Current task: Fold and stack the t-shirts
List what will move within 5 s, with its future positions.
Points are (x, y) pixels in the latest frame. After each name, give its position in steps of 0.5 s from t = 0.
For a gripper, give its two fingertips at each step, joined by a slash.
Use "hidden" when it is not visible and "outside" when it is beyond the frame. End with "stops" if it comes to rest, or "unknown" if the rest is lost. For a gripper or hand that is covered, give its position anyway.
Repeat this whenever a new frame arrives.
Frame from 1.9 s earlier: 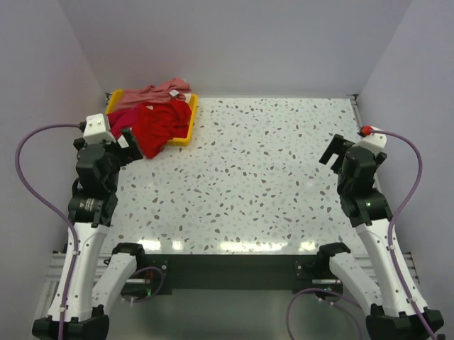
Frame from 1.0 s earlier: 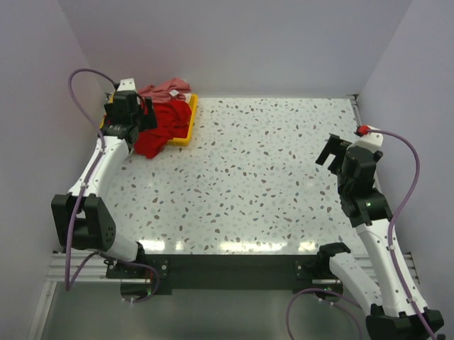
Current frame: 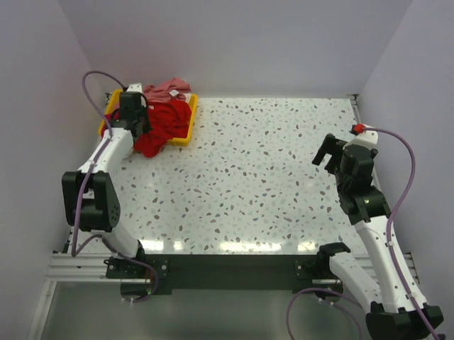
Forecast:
red t-shirt: (154, 126) (183, 123) (212, 178) (211, 201) (211, 201) (211, 201) (211, 202) (233, 184) (246, 175) (250, 174) (250, 174)
robot's left gripper: (144, 126)/(144, 126) (186, 104)/(186, 104) (195, 110)/(205, 118) (175, 160)/(197, 161) (164, 170)/(187, 167) (163, 170)/(186, 168) (162, 169)/(186, 167) (164, 170)/(187, 168) (177, 181)/(200, 183) (201, 194)/(222, 198) (212, 192)/(228, 194)
robot's right gripper: (321, 149)/(348, 157) (322, 145)/(349, 154) (322, 147)/(348, 155) (276, 169)/(297, 170) (233, 221)/(250, 215) (224, 231)/(236, 226) (231, 229)/(231, 229) (281, 173)/(281, 173) (296, 158)/(319, 163) (305, 184)/(326, 195) (307, 193)/(325, 206)

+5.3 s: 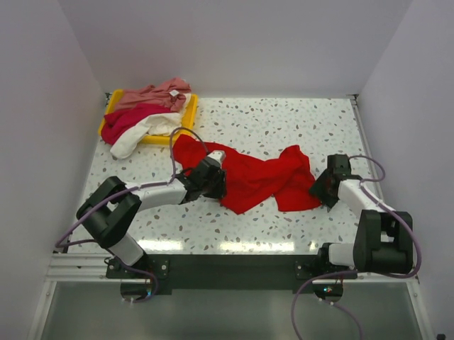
red t-shirt: (250, 174) (255, 176) (255, 173) (254, 171) (254, 170) (254, 170) (255, 169) (263, 172) (260, 174) stops
robot's left gripper: (219, 191)/(226, 192) (225, 175)/(227, 175) (213, 112)/(221, 114) (220, 188)/(238, 198) (232, 202)/(251, 215) (239, 198)/(254, 210) (245, 201)/(245, 201) (240, 185)/(240, 185) (211, 148)/(218, 152) (233, 176)/(250, 188) (236, 190)/(249, 199)
robot's right gripper: (311, 195)/(321, 202) (319, 194)/(319, 194) (332, 162)/(332, 162) (340, 135)/(340, 135) (338, 135)/(338, 135) (338, 138)/(338, 138) (343, 140)/(343, 140) (350, 136)/(350, 136) (339, 136)/(339, 136) (332, 150)/(332, 150) (330, 153)/(330, 153)

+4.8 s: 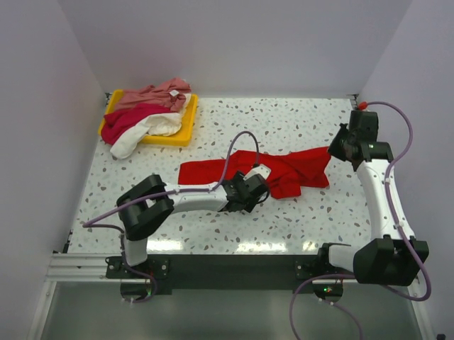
red t-shirt: (258, 172) (258, 172) (259, 172) (262, 172) (255, 156) (254, 154) (258, 161) (262, 167) (279, 108) (272, 150) (281, 179)
robot's left gripper: (234, 190)/(248, 200) (238, 190)/(248, 196) (239, 191)/(240, 191) (223, 180)/(223, 180) (169, 122)/(169, 122) (104, 84)/(104, 84) (101, 75)/(101, 75) (179, 78)/(179, 78) (136, 63)/(136, 63) (93, 57)/(93, 57) (206, 60)/(206, 60)
robot's right gripper: (331, 150)/(331, 150) (329, 154)/(329, 154) (330, 155)/(330, 155) (332, 155)/(332, 155) (357, 115)/(357, 115) (449, 97)/(449, 97) outside (377, 67)/(377, 67) outside outside (424, 66)/(424, 66)

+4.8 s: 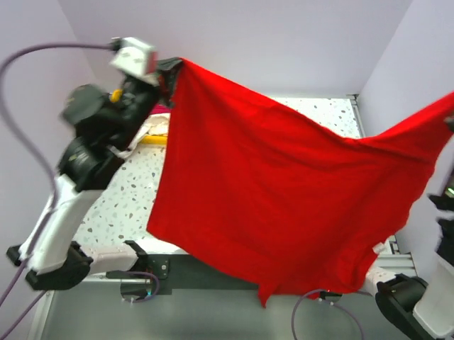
red t-shirt: (284, 190) (275, 156) (274, 163) (273, 170) (273, 170) (275, 167) (277, 163) stops
robot's left gripper: (182, 58)/(182, 58) (203, 48)/(227, 56) (183, 74)/(211, 80) (191, 137)/(214, 143) (199, 152)/(219, 157) (207, 149)/(226, 154) (214, 142)/(233, 147) (180, 151)/(203, 150) (176, 164)/(193, 161) (178, 166)/(187, 164) (182, 165)/(182, 165)
robot's right gripper: outside (375, 52)/(384, 56) (341, 98)/(366, 110) (313, 148)/(334, 159) (306, 158)/(326, 167) (313, 155)/(332, 165) (318, 148)/(336, 159) (308, 148)/(328, 158) (292, 163)/(315, 171) (288, 175)/(311, 181) (270, 195)/(294, 197)

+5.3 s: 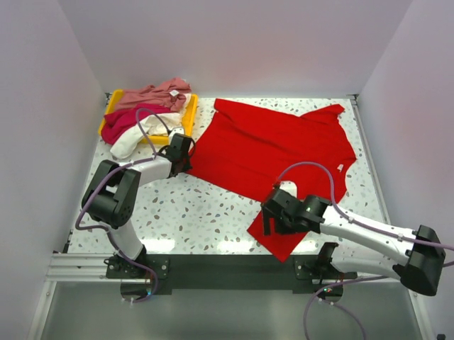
red t-shirt: (277, 162) (277, 162) (277, 162) (276, 163) (273, 163) (272, 159) (272, 155) (270, 154) (269, 153) (273, 149) (275, 147)
robot's left gripper: (183, 166)/(183, 166) (184, 166)/(184, 166) (184, 167)/(184, 167) (182, 165)/(182, 165) (176, 170)/(176, 170) (179, 156)/(179, 156) (186, 145)/(186, 145) (182, 154)/(182, 154) (179, 158)/(179, 158) (190, 137)/(190, 137) (195, 136)/(195, 136)
robot's right gripper: (267, 230)/(289, 228) (273, 258)/(290, 256) (281, 261)/(287, 260) (277, 257)/(277, 257) (269, 255)/(269, 255) (276, 201)/(276, 201) (294, 172)/(294, 172) (298, 163)/(298, 163) (303, 158)/(303, 158) (314, 143)/(314, 143) (319, 136)/(319, 136)

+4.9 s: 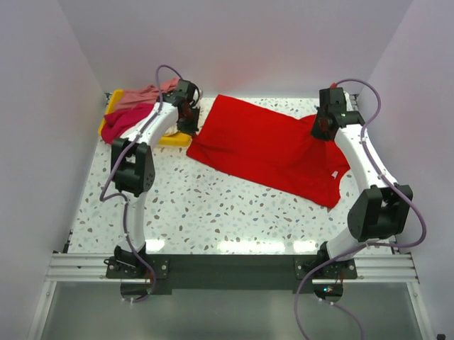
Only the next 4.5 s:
red t-shirt: (275, 147) (275, 147) (275, 147) (275, 147) (274, 149) (271, 154) (269, 159) stops
robot's left gripper: (195, 135)/(195, 135) (197, 132)/(197, 132) (187, 131)/(208, 133) (205, 153)/(225, 157) (204, 156)/(223, 160) (201, 172)/(220, 175) (194, 194)/(215, 196) (187, 179)/(209, 181) (187, 175)/(208, 177) (187, 189)/(207, 191)
robot's right gripper: (319, 136)/(319, 136) (321, 136)/(321, 136) (321, 139)/(343, 147) (301, 167)/(321, 176) (297, 174)/(316, 187) (310, 175)/(329, 188) (321, 171)/(343, 181) (300, 149)/(322, 156) (287, 145)/(303, 148) (283, 153)/(294, 155)

